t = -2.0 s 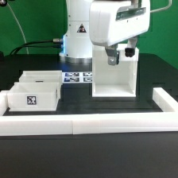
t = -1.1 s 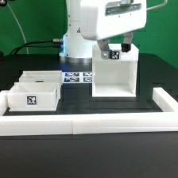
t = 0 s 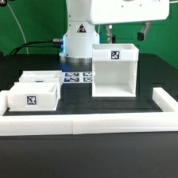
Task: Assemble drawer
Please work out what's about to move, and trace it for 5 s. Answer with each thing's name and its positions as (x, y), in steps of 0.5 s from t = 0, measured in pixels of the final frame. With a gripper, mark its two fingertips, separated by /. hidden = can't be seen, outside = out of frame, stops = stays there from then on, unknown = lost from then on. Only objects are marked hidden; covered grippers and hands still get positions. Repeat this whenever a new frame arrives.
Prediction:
white drawer housing: (115, 70) (115, 70) (115, 70) (114, 70) (113, 71) (110, 74) (114, 80) (119, 85) (120, 87) (119, 86) (121, 85)
gripper: (115, 42)/(138, 40) (112, 49)/(137, 47) (121, 55)/(145, 53) (131, 54)/(135, 54) (132, 54)/(134, 54) (129, 56)/(130, 56) (135, 63)/(137, 63) (143, 69)/(145, 69) (144, 69)/(146, 68) (146, 68)/(148, 68) (148, 68)/(150, 68)

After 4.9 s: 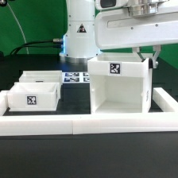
white drawer housing: (120, 86) (126, 84) (134, 83) (138, 82) (140, 83) (140, 85) (144, 88) (145, 89) stops
gripper: (147, 68)/(150, 68) (146, 67)/(148, 67) (151, 66)/(152, 67) (149, 66)/(150, 66) (150, 67)/(151, 67) (150, 70)/(151, 71) (157, 75)/(158, 76) (157, 76)/(158, 76) (154, 74)/(163, 78) (147, 67)/(166, 72) (139, 53)/(160, 55)

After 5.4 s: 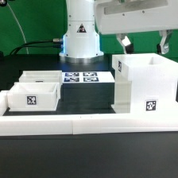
gripper: (131, 53)/(159, 52) (121, 50)/(153, 46) (100, 46)/(131, 45) (65, 49)/(95, 49) (66, 49)/(97, 48) (52, 67)/(81, 66) (47, 81)/(76, 80) (47, 81)/(75, 80) (41, 89)/(68, 87) (42, 97)/(69, 96) (46, 97)/(66, 97)

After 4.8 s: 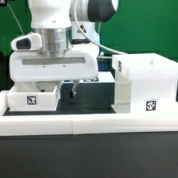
white drawer with knob: (33, 97) (34, 97) (34, 97) (39, 96) (47, 95) (52, 97) (60, 98) (71, 99) (79, 99) (83, 99) (87, 101)
gripper: (43, 98)/(69, 97) (53, 97)/(59, 97) (55, 97)/(57, 97) (58, 95)/(60, 95) (67, 94)/(69, 94) (66, 95)/(68, 95) (69, 95)/(70, 94) (69, 94)/(70, 94) (72, 94)/(72, 93) (76, 94)/(76, 94) (76, 96)/(76, 95)

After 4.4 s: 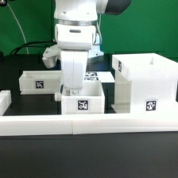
white drawer with knob: (82, 99) (86, 100) (90, 102) (94, 103) (98, 104) (101, 104) (103, 104) (105, 105) (106, 105) (108, 105) (110, 105)
gripper: (74, 94)/(74, 93) (76, 96)/(76, 95) (81, 98)/(81, 97) (81, 99)/(81, 98) (87, 99)/(87, 99) (87, 101)/(87, 100) (88, 101)/(88, 101) (92, 101)/(92, 100) (94, 101)/(93, 101) (94, 101)/(93, 100) (97, 101)/(97, 100)

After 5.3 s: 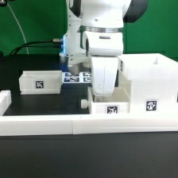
white drawer with knob: (110, 105) (113, 105) (115, 105) (115, 106) (115, 106) (115, 106) (115, 106) (115, 106) (117, 106) (129, 105) (140, 105)
gripper: (97, 101)/(97, 100) (99, 101)/(99, 101) (100, 101)/(100, 101) (102, 94)/(99, 87) (82, 87)/(81, 79) (66, 91)/(66, 83) (56, 98)/(55, 89) (58, 105)/(57, 94) (83, 107)/(80, 96) (95, 107)/(93, 95) (105, 106)/(103, 94)

